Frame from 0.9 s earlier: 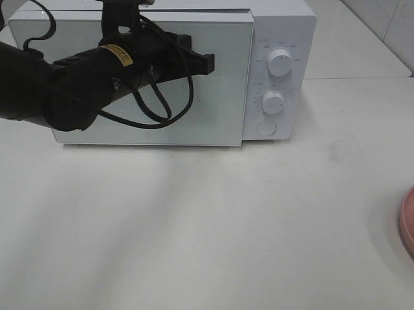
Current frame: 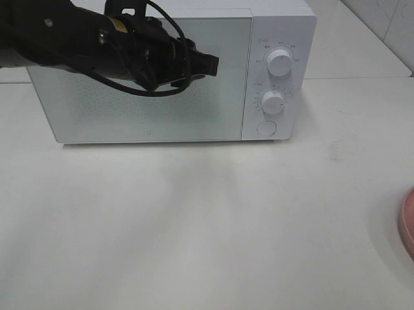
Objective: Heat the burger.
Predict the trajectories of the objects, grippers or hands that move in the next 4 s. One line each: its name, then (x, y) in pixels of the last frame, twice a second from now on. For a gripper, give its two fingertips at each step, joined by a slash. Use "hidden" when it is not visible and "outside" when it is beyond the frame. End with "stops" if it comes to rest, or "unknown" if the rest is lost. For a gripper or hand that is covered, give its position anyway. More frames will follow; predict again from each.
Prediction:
left gripper: (215, 72)/(217, 61) (135, 110)/(141, 100) (77, 139)/(85, 128) outside outside outside outside outside outside

